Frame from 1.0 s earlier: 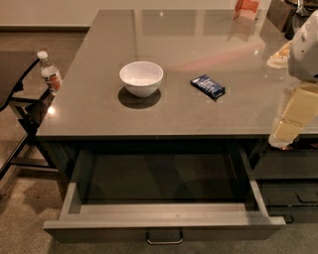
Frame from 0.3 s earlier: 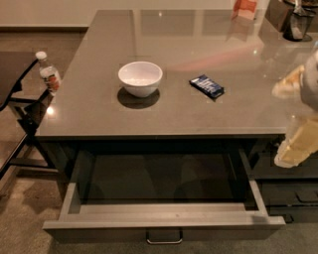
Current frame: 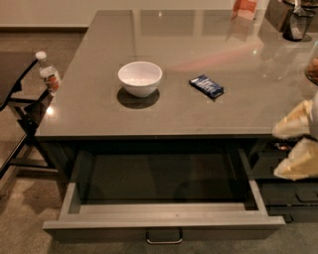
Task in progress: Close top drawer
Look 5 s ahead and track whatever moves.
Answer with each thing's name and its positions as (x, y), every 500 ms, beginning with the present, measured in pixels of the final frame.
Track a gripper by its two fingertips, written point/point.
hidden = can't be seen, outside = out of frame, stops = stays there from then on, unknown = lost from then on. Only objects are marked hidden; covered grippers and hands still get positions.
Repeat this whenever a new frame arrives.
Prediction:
dark gray drawer with metal handle: (164, 191) (164, 191) (164, 191) (164, 191) (164, 191) (164, 191) (164, 191) (164, 191) (164, 188) (164, 185) (164, 185)
robot gripper with yellow fingers: (273, 132)/(275, 173) (267, 173)/(267, 183) (265, 175)/(265, 182) (247, 200)/(248, 207) (233, 223)/(232, 230) (222, 233)/(222, 239) (214, 240)/(214, 245) (211, 235)/(211, 240) (211, 230)/(211, 235) (211, 229)/(211, 235) (211, 222)/(211, 252)

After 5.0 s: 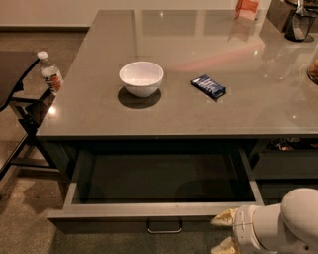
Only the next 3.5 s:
dark gray drawer with metal handle: (164, 185) (163, 173) (163, 166) (163, 163) (162, 160) (162, 157) (162, 154) (162, 152)
robot gripper with yellow fingers: (211, 222)/(211, 252) (214, 205)/(216, 252) (216, 195)/(218, 237) (217, 188)/(218, 212) (218, 182)/(218, 186) (221, 174)/(218, 198) (223, 167)/(218, 210) (225, 162)/(219, 218)

